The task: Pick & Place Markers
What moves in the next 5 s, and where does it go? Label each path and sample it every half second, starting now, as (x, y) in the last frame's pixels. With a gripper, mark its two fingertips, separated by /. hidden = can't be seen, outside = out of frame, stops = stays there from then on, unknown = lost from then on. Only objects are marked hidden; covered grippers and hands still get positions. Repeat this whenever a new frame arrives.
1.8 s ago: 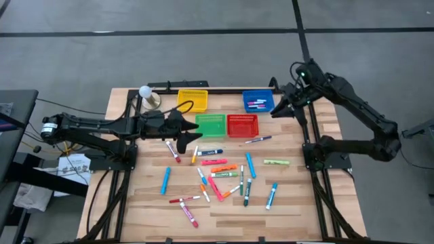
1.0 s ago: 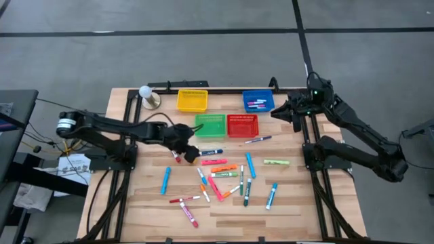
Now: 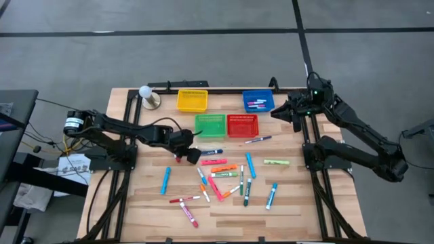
white marker with yellow cap: (195, 155) hidden hidden hidden hidden hidden (209, 131) (212, 122) stops
robot's left gripper: (191, 155)/(198, 159) (190, 156)/(197, 160) (190, 158)/(197, 161) (189, 155)/(195, 158) (191, 156)/(193, 157) (190, 156)/(191, 157) (209, 136)/(210, 137) (213, 128)/(214, 128) stops
robot's right gripper: (271, 115)/(270, 113) (271, 115)/(270, 113) (271, 115)/(270, 113) (271, 115)/(270, 113) (271, 115)/(270, 113) (271, 115)/(270, 113) (261, 122)/(260, 120) (236, 125)/(234, 119) (218, 122)/(215, 116) (212, 121)/(210, 116) (211, 119)/(211, 118)

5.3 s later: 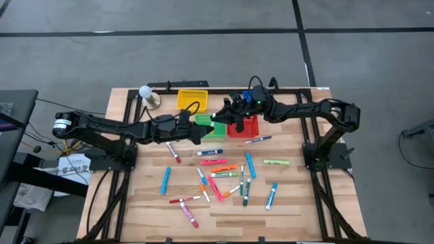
white marker with yellow cap: (213, 121) (216, 115) (241, 101) hidden hidden hidden hidden hidden (258, 101) stops
robot's left gripper: (213, 127)/(214, 128) (205, 121)/(208, 126) (196, 112)/(200, 118) (197, 111)/(201, 116) (197, 111)/(201, 116) (198, 111)/(201, 116) (198, 111)/(201, 116) (198, 111)/(201, 116) (200, 124)/(203, 130) (203, 148)/(206, 151) (197, 168)/(202, 169)
robot's right gripper: (211, 119)/(211, 119) (214, 110)/(214, 110) (237, 95)/(237, 94) (250, 88)/(250, 88) (255, 94)/(255, 94) (255, 101)/(255, 100) (255, 102)/(255, 99) (254, 98)/(255, 93) (250, 94)/(251, 90) (257, 101)/(258, 98) (265, 112)/(266, 108)

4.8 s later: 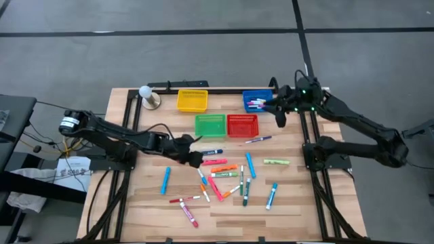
white marker with light blue cap: (202, 176) (202, 176) (202, 176) (202, 177) (202, 177) (201, 176) (200, 171) (204, 159) (209, 146) (212, 140) (212, 138)
robot's left gripper: (198, 161)/(203, 163) (196, 176)/(201, 176) (198, 173)/(203, 173) (199, 171)/(204, 170) (199, 176)/(202, 175) (199, 174)/(201, 174) (200, 170)/(201, 170) (204, 155)/(205, 155) (210, 143)/(211, 143) (212, 138)/(213, 138) (212, 137)/(213, 137)
robot's right gripper: (262, 108)/(263, 105) (266, 115)/(267, 112) (265, 118)/(265, 115) (264, 117)/(265, 113) (264, 116)/(265, 112) (264, 116)/(265, 112) (264, 116)/(265, 112) (263, 119)/(263, 115) (239, 135)/(238, 131) (223, 143)/(221, 137) (214, 144)/(213, 139)

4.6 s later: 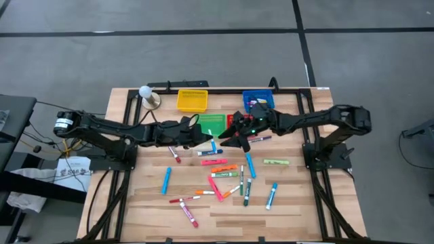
white marker with light blue cap: (212, 139) (212, 138) (212, 138) (213, 137) (213, 136) (215, 135) (226, 124) hidden hidden hidden (254, 103)
robot's left gripper: (212, 138)/(213, 137) (212, 137)/(213, 137) (212, 136)/(213, 136) (212, 135)/(213, 135) (211, 135)/(213, 134) (210, 132)/(214, 132) (203, 122)/(208, 124) (197, 116)/(204, 119) (191, 103)/(199, 104) stops
robot's right gripper: (220, 144)/(218, 138) (214, 145)/(212, 140) (211, 144)/(210, 139) (211, 142)/(211, 140) (211, 139)/(211, 138) (212, 137)/(212, 137) (223, 131)/(223, 130) (248, 98)/(249, 97) (257, 93)/(258, 92) (256, 104)/(257, 103) (257, 106)/(257, 104)

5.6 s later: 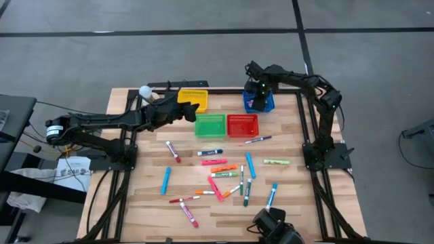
robot's left gripper: (192, 103)/(199, 105) (193, 104)/(200, 106) (193, 105)/(201, 108) (199, 116)/(205, 121) (203, 150)/(206, 157) (199, 179)/(203, 186) (197, 184)/(201, 192) (204, 186)/(207, 195) (205, 185)/(208, 194) (205, 188)/(208, 196) (214, 189)/(216, 199)
robot's right gripper: (257, 102)/(258, 100) (255, 95)/(256, 92) (259, 94)/(259, 91) (261, 132)/(259, 129) (261, 151)/(259, 148) (266, 146)/(264, 142) (280, 137)/(279, 133) (281, 139)/(279, 135) stops

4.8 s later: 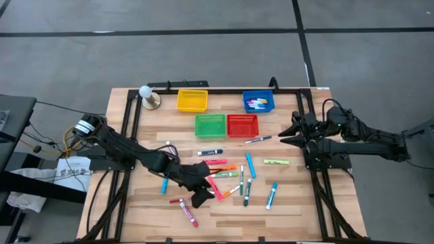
white marker with orange cap: (205, 192) (205, 192) (205, 192) (205, 192) (205, 192) (205, 192) hidden hidden hidden (224, 127) (224, 127)
robot's left gripper: (212, 188)/(214, 198) (203, 190)/(207, 199) (204, 187)/(207, 197) (203, 186)/(206, 196) (205, 183)/(208, 193) (206, 181)/(209, 190) (207, 183)/(208, 186) (209, 177)/(210, 179) (223, 143)/(223, 144) (226, 121)/(227, 121) (226, 117)/(227, 118)
robot's right gripper: (279, 140)/(278, 136) (279, 140)/(278, 136) (279, 139)/(278, 135) (279, 139)/(278, 135) (279, 139)/(278, 135) (279, 139)/(278, 135) (279, 139)/(278, 135) (279, 139)/(278, 135) (274, 139)/(272, 137) (249, 137)/(247, 130) (230, 133)/(228, 125)

